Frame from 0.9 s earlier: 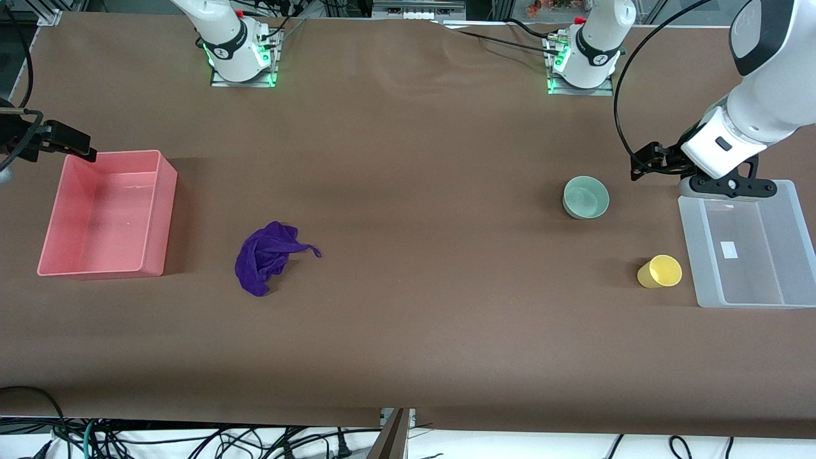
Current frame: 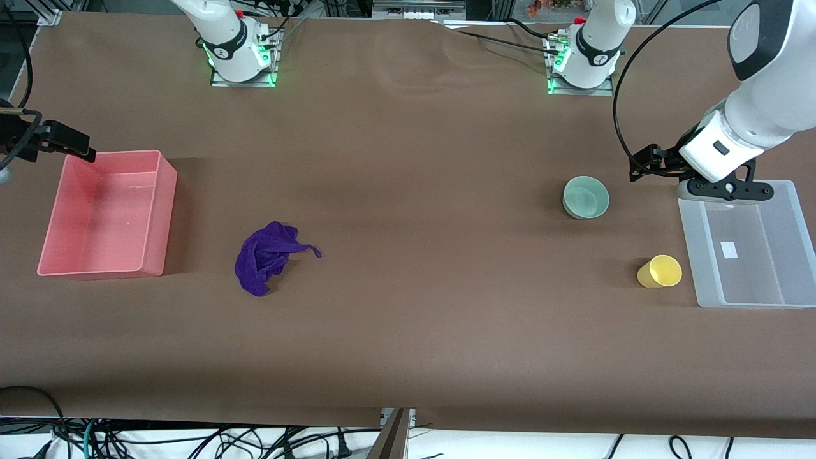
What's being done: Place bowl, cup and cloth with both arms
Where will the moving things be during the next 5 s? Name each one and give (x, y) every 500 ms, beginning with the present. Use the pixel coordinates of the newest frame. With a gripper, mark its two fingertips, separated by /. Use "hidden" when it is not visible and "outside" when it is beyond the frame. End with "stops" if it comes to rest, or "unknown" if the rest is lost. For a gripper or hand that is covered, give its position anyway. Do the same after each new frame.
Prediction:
green bowl: (585, 198) (585, 198) (585, 198) (585, 198) (585, 198) (601, 195) (699, 192) (736, 223) (739, 245) stops
purple cloth: (270, 256) (270, 256) (270, 256) (270, 256) (270, 256) (270, 256) (270, 256) (244, 256) (162, 224) (103, 200) (107, 203)
robot's left gripper: (633, 177)/(678, 181) (624, 174)/(666, 178) (616, 193)/(650, 204) (591, 199)/(615, 208) (597, 206)/(599, 207) (619, 207)/(620, 207) (714, 207)/(715, 207) (767, 235)/(768, 236) (755, 255)/(757, 257) (753, 251)/(780, 270) (689, 259)/(717, 291)
robot's right gripper: (38, 156)/(91, 157) (38, 157)/(91, 157) (69, 174)/(118, 173) (154, 212)/(194, 208) (228, 246)/(262, 243) (239, 258)/(272, 256) (258, 260)/(272, 259) (244, 257)/(247, 257) (152, 218)/(154, 218) (60, 190)/(63, 189) (91, 191)/(93, 190)

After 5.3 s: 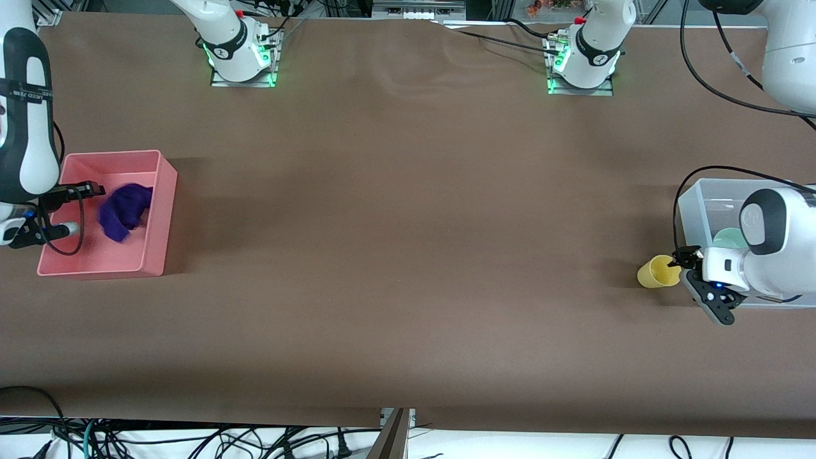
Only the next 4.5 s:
yellow cup: (659, 272) (659, 272) (668, 268) (736, 237) (746, 237) (741, 248) stops
robot's left gripper: (672, 265)/(696, 295) (666, 278)/(678, 293) (675, 283)/(675, 284) (749, 248)/(750, 249) (772, 250)/(773, 251) (754, 253)/(759, 260) (746, 240)/(771, 267) (710, 221)/(751, 247) (662, 187)/(712, 203) (652, 169)/(703, 175)
robot's right gripper: (91, 193)/(102, 190) (55, 198)/(95, 184) (52, 201)/(102, 188) (11, 200)/(70, 188) (35, 170)/(90, 167) (43, 165)/(96, 165) (39, 160)/(92, 161) stops

